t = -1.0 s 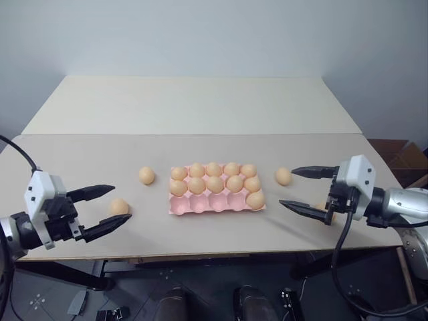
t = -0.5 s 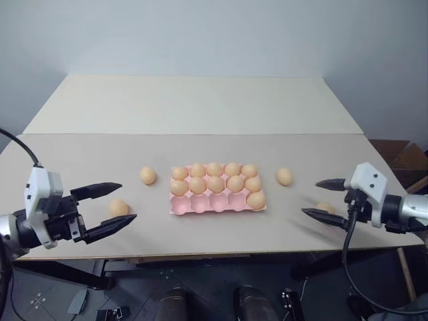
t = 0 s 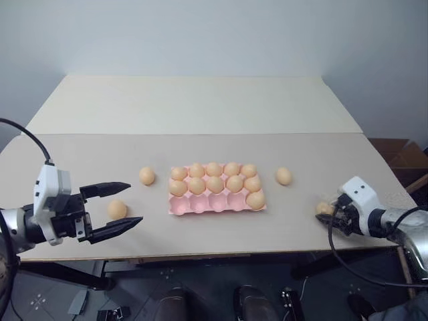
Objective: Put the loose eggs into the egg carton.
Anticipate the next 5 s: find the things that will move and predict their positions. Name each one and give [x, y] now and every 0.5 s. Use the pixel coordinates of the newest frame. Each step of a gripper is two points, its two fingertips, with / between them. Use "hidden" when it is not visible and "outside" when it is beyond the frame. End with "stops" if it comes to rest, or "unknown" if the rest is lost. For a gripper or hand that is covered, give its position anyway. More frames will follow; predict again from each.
brown egg: [325, 211] [278, 186] [238, 194] [235, 200] stops
brown egg: [284, 176] [284, 176] [284, 176] [283, 176] [282, 176] [280, 175] [269, 178] [245, 189] [221, 200] [217, 203] [217, 203]
left gripper: [143, 217]/[131, 185] [143, 217]/[130, 185] [142, 218]/[130, 186] [141, 218]/[128, 187] [138, 217]/[125, 186] [135, 216]/[121, 186] [130, 217]/[116, 188] [124, 218]/[109, 190] [117, 220]/[101, 193] [120, 220]/[99, 205] [129, 214]/[111, 206]
right gripper: [315, 216]/[328, 204] [267, 193]/[281, 179] [236, 199]/[249, 181] [262, 190]/[279, 170] [265, 186]/[281, 169] [269, 181]/[283, 169] [269, 180]/[281, 167] [265, 187]/[277, 169] [261, 194]/[274, 170] [267, 195]/[279, 168] [268, 194]/[280, 167]

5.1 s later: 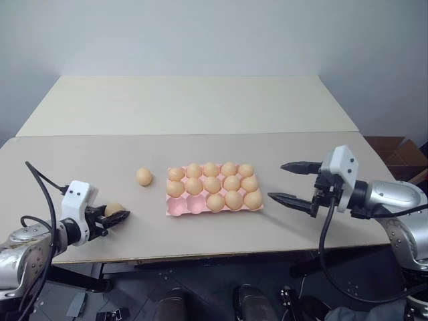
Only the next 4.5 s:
brown egg: [114, 212] [150, 191] [196, 198] [197, 203] stops
brown egg: [146, 176] [146, 176] [146, 176] [146, 176] [146, 176] [146, 176] [142, 176] [155, 189] [173, 200] [177, 203]
left gripper: [130, 212]/[114, 206] [165, 197]/[149, 183] [204, 203]/[192, 183] [176, 190]/[159, 170] [132, 196]/[109, 181] [138, 186]/[115, 175] [151, 176]/[133, 170] [165, 194]/[152, 183] [182, 209]/[173, 188] [161, 204]/[150, 180]
right gripper: [267, 194]/[280, 167] [270, 208]/[276, 176] [267, 208]/[271, 175] [261, 192]/[270, 162] [257, 187]/[268, 158] [257, 186]/[268, 158] [258, 186]/[270, 157] stops

